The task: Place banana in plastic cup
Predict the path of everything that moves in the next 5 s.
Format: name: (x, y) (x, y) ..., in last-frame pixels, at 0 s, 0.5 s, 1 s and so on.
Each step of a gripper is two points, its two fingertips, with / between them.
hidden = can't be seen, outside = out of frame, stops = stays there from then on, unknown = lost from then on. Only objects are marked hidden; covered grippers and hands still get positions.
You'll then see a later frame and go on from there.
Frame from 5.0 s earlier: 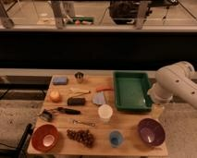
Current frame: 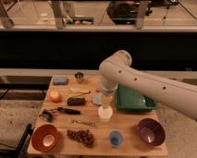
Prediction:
robot's right gripper: (105, 107)/(98, 85) (100, 104)/(93, 83) (93, 102)/(88, 81) (90, 100)/(85, 80) (87, 99)/(83, 79) (84, 98)/(80, 79) (83, 97)/(80, 78) (82, 96)/(79, 78) (82, 96)/(79, 77) stops

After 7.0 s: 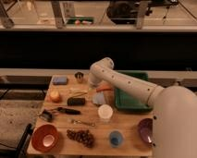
robot's right gripper: (88, 96)/(87, 79) (87, 97)/(86, 79) (86, 96)/(85, 79) (85, 95)/(84, 78) (83, 96)/(82, 80) (82, 96)/(81, 80) (81, 94)/(80, 78) (82, 93)/(81, 77) (82, 94)/(82, 79) (82, 96)/(81, 81) (81, 95)/(81, 84)

